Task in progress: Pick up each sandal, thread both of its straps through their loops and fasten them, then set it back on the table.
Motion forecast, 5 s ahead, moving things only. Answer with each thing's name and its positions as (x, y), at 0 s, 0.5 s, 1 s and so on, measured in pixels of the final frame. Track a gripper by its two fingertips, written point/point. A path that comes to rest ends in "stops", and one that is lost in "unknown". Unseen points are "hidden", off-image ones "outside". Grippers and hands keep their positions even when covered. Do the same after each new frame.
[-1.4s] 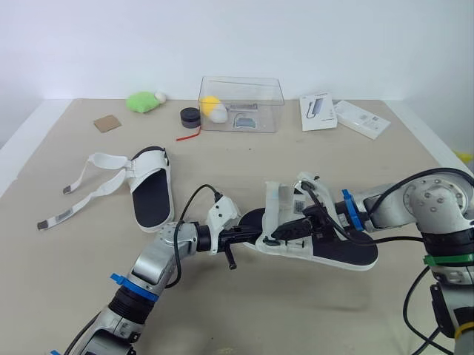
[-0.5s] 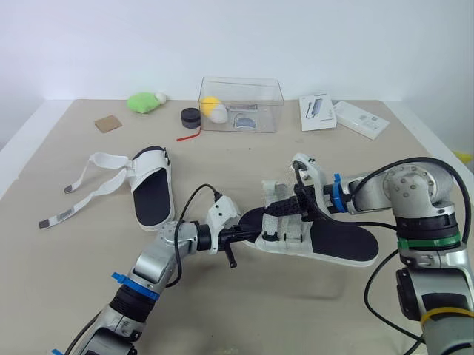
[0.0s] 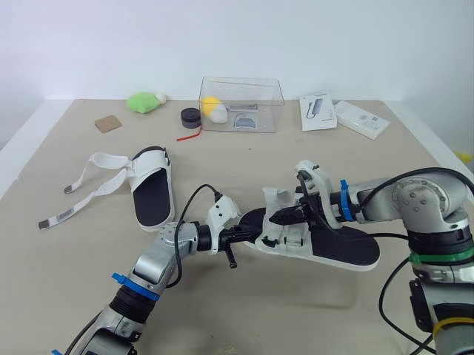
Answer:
white and black strap sandal: (306, 232) (307, 235) (308, 237) (309, 238) (307, 236) (302, 230) (296, 220) stops
right gripper: (269, 220)/(273, 217) (267, 228)/(270, 225) (265, 236)/(268, 233) (270, 245)/(275, 232) (279, 269)/(287, 248) (273, 276)/(282, 255) (257, 266)/(267, 246) (267, 281)/(273, 271) (288, 300)/(289, 274) (285, 280)/(293, 279) (272, 267)/(283, 282)

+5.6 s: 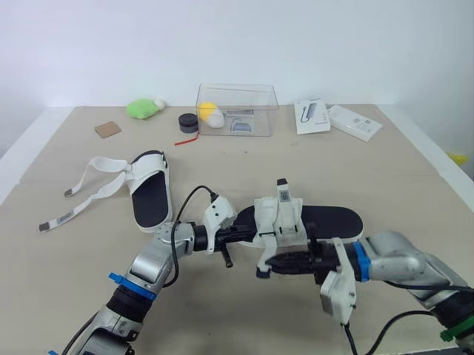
white and black strap sandal: (293, 223) (296, 221) (295, 221) (295, 220) (297, 222) (295, 221) (285, 225) (282, 223) (304, 210) (359, 193) (375, 184)
white and black strap sandal: (139, 189) (140, 188) (140, 188) (140, 188) (140, 188) (136, 188) (128, 191) stops
left gripper: (257, 231)/(255, 238) (258, 231)/(256, 237) (258, 230)/(256, 237) (258, 229)/(256, 236) (258, 230)/(256, 237) (255, 228)/(253, 234) (242, 222)/(226, 206) (240, 216)/(221, 193) (245, 211)/(227, 188) (258, 208)/(240, 183) (233, 194)/(212, 171)
right gripper: (265, 262)/(270, 268) (253, 197)/(257, 195) (262, 191)/(267, 191) (265, 192)/(270, 192) (276, 184)/(291, 180) (310, 155)/(307, 184) (303, 184)/(305, 215) (282, 196)/(287, 215) (302, 194)/(306, 201) (354, 182)/(357, 186) (365, 169)/(384, 152)

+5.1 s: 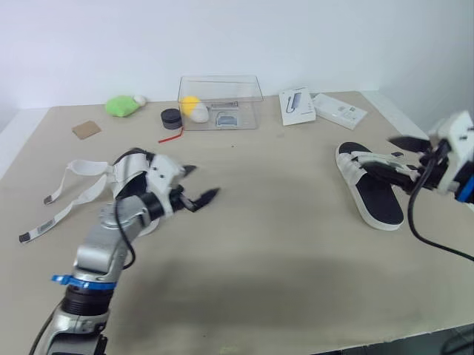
white and black strap sandal: (372, 183) (384, 187) (382, 186) (381, 185) (380, 184) (378, 183) (378, 183) (378, 183) (377, 183) (372, 183) (369, 183)
white and black strap sandal: (124, 191) (132, 188) (132, 188) (152, 194) (184, 211) (194, 222) (195, 221) (195, 221) (195, 220) (193, 217) (191, 216)
left gripper: (220, 189)/(198, 166) (147, 176)/(119, 157) (140, 170)/(125, 164) (162, 172)/(157, 178) (192, 199)/(186, 204) (199, 221)/(192, 224) (200, 216)/(193, 221) (183, 189)/(180, 221) (161, 169)/(173, 202) (172, 180)/(162, 189) (180, 182)/(163, 179)
right gripper: (361, 166)/(387, 140) (267, 175)/(279, 146) (255, 175)/(267, 146) (271, 178)/(279, 148) (287, 192)/(289, 161) (284, 206)/(286, 173) (280, 209)/(282, 176) (262, 211)/(266, 183) (245, 211)/(249, 214) (235, 219)/(239, 223) (230, 222)/(233, 226)

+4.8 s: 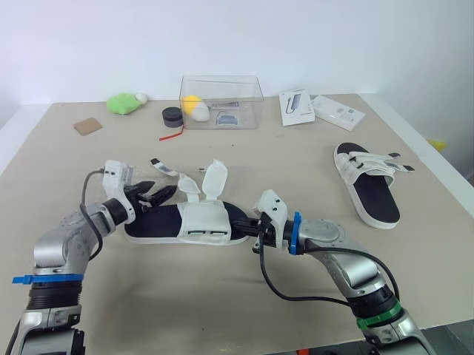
white and black strap sandal: (191, 216) (191, 215) (190, 214) (190, 214) (191, 214) (193, 216) (192, 218) (190, 220) (186, 231) stops
left gripper: (177, 186)/(156, 182) (184, 176)/(172, 176) (191, 166)/(186, 170) (193, 159)/(188, 163) (192, 166)/(188, 170) (207, 198)/(204, 201) (205, 229)/(201, 229) (198, 225)/(194, 225) (204, 228)/(199, 229) (203, 209)/(202, 222) (185, 177)/(195, 200)

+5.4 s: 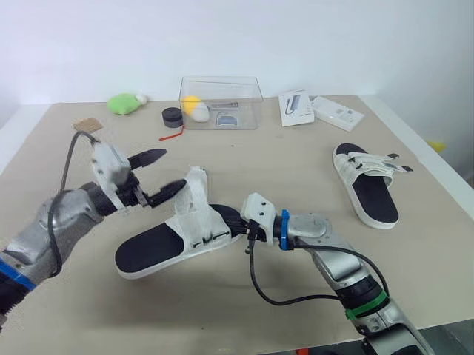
white and black strap sandal: (182, 231) (182, 234) (182, 231) (184, 224) (185, 222) (186, 221) (185, 222) (182, 221) (178, 220) stops
left gripper: (167, 151)/(187, 181) (174, 239)/(181, 233) (183, 303)/(178, 270) (193, 277)/(186, 249) (222, 269)/(209, 247) (235, 259)/(228, 251) (218, 258)/(214, 256) (196, 238)/(191, 238) (175, 216)/(171, 218) (175, 219)/(170, 220) (176, 222)/(172, 223)
right gripper: (223, 220)/(226, 225) (222, 221)/(225, 226) (221, 223)/(224, 228) (223, 227)/(226, 232) (223, 228)/(226, 233) (223, 228)/(226, 233) (222, 228)/(225, 233) (220, 229)/(223, 234) (217, 230)/(220, 235) stops

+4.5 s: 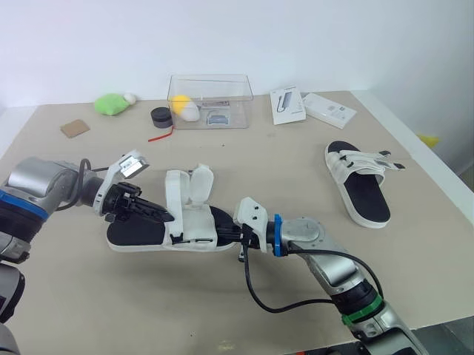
left gripper: (175, 219)/(170, 220) (176, 222)/(172, 223) (178, 229)/(173, 229) (179, 237)/(174, 235) (179, 254)/(174, 242) (180, 271)/(174, 249) (180, 282)/(174, 254) (181, 282)/(174, 255) (180, 279)/(172, 257) (185, 293)/(179, 278) (189, 307)/(185, 300)

